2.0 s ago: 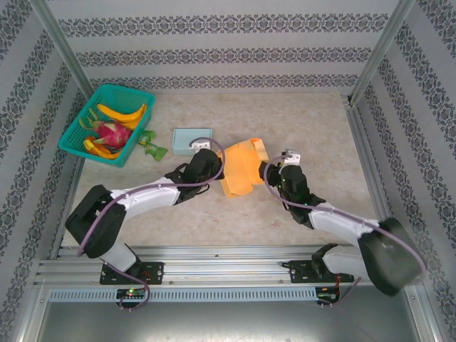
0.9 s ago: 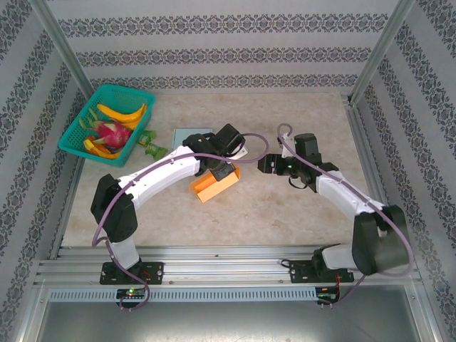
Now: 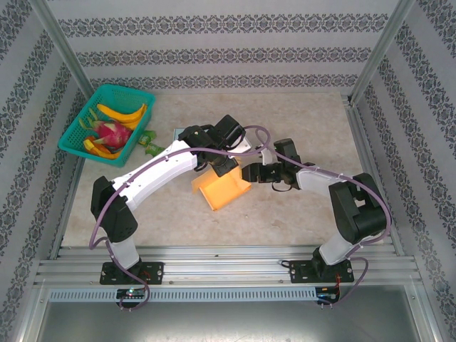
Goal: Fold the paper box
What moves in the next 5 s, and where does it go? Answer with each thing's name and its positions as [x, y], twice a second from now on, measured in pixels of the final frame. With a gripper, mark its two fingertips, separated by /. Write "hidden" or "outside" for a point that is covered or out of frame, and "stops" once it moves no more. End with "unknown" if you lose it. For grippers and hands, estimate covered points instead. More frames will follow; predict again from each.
orange paper box: [222, 185] [225, 187] [234, 183] [241, 179] [244, 178] [241, 178] [236, 178] [226, 173] [225, 171] stops
robot's left gripper: [226, 162]/[226, 163] [227, 159]/[228, 161] [211, 143]/[217, 147] [192, 179]/[207, 186] [208, 173]/[225, 182] [223, 168]/[224, 168] [216, 175]/[217, 175] [206, 176]/[207, 176] [205, 173]/[205, 173] stops
robot's right gripper: [240, 175]/[248, 175] [242, 176]/[247, 175] [254, 176]/[256, 175] [262, 174]/[264, 173] [257, 177]/[259, 177] [255, 178]/[258, 178] [249, 182]/[252, 181] [237, 176]/[242, 172] [239, 164]/[245, 154] [246, 169]/[249, 157] [236, 168]/[238, 158]

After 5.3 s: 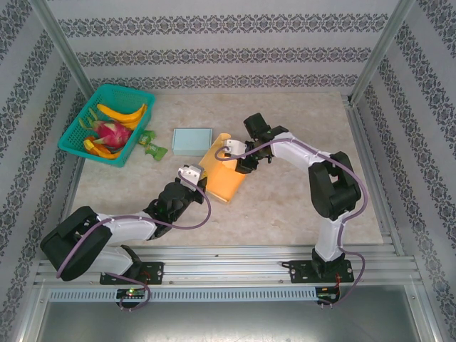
orange paper box: [223, 169] [224, 173] [224, 171] [227, 172] [232, 178] [233, 178] [235, 178] [236, 182] [237, 185] [234, 188] [229, 191]
robot's left gripper: [204, 173]/[205, 173] [206, 177]/[207, 177] [207, 175]/[207, 176] [210, 175]/[211, 176] [213, 179]/[213, 179] [214, 179]/[215, 180] [216, 178]/[216, 178] [216, 181]/[216, 182] [217, 183]/[218, 184] [219, 187]/[219, 188] [211, 182]/[215, 186]
robot's right gripper: [237, 168]/[239, 160] [240, 172]/[240, 171] [237, 165]/[237, 161] [243, 168]/[247, 158] [236, 161]/[240, 152] [246, 162]/[253, 157] [254, 161]/[259, 154] [253, 154]/[256, 147] [244, 162]/[246, 154] [242, 171]/[242, 165] [241, 170]/[241, 170]

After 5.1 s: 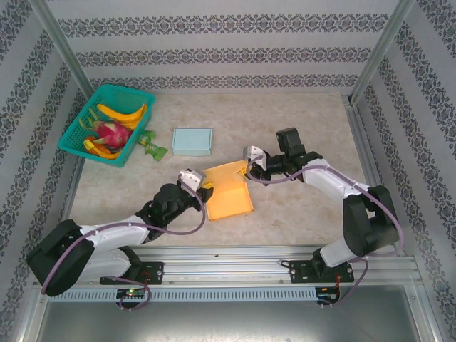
orange paper box: [228, 192] [226, 183] [225, 177] [224, 179] [224, 180] [225, 182] [224, 185] stops
robot's left gripper: [206, 178]/[213, 184] [161, 163]/[177, 159] [168, 152]/[186, 140] [184, 159]/[200, 146] [197, 160]/[213, 148] [206, 164]/[219, 155] [209, 166]/[217, 159] [203, 179]/[211, 174] [201, 182]/[210, 176] [199, 184]/[209, 178] [193, 188]/[209, 179]
robot's right gripper: [241, 172]/[241, 172] [250, 163]/[250, 163] [244, 170]/[244, 170] [244, 171]/[244, 171] [244, 171]/[244, 171] [244, 171]/[244, 171] [242, 181]/[243, 178] [241, 188]/[245, 174] [246, 194]/[254, 178] [242, 173]/[256, 168] [237, 178]/[252, 175]

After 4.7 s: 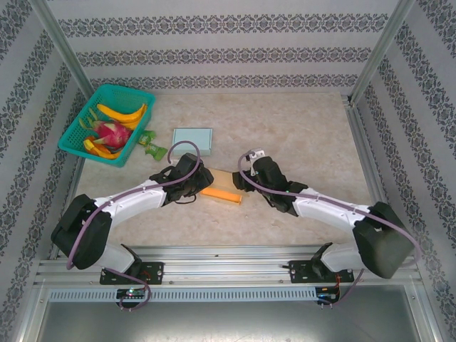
robot's left gripper: [198, 185]/[209, 178] [190, 188]/[206, 178] [185, 187]/[203, 179] [189, 189]/[209, 184] [195, 185]/[214, 180] [194, 187]/[213, 181] [189, 189]/[209, 184] [188, 193]/[209, 188] [191, 194]/[211, 190] stops
robot's right gripper: [236, 174]/[251, 170] [238, 180]/[252, 177] [239, 184]/[254, 180] [236, 185]/[250, 179] stops

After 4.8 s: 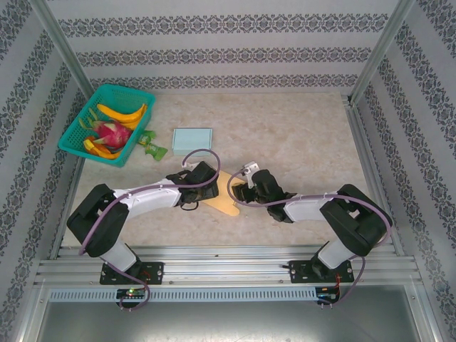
orange paper box: [221, 192] [223, 187] [223, 187] [223, 187] [223, 187] [224, 185] [223, 184] [222, 184] stops
robot's left gripper: [194, 193]/[212, 189] [193, 191]/[211, 187] [188, 194]/[208, 189] [192, 186]/[213, 181] [197, 189]/[215, 183] [199, 187]/[216, 182] [199, 187]/[216, 181] stops
robot's right gripper: [236, 185]/[249, 179] [235, 179]/[247, 172] [234, 178]/[246, 170] [234, 178]/[246, 171] [234, 178]/[246, 171] [236, 178]/[248, 171] [237, 184]/[248, 181] [230, 198]/[241, 197] [229, 200]/[240, 199] stops

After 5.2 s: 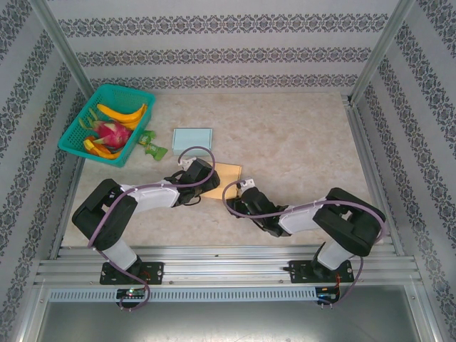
robot's left gripper: [197, 185]/[213, 179] [196, 184]/[212, 178] [196, 183]/[212, 177] [198, 182]/[214, 176] [198, 181]/[214, 175] [202, 186]/[220, 181] [200, 182]/[220, 179] [203, 163]/[222, 163] [209, 162]/[227, 163] [218, 165]/[235, 167] [221, 169]/[238, 172]
robot's right gripper: [229, 200]/[237, 198] [229, 197]/[237, 194] [232, 193]/[240, 190] [234, 185]/[242, 183] [232, 182]/[240, 180] [236, 177]/[246, 176] [252, 178]/[256, 178] [246, 180]/[246, 180] stops

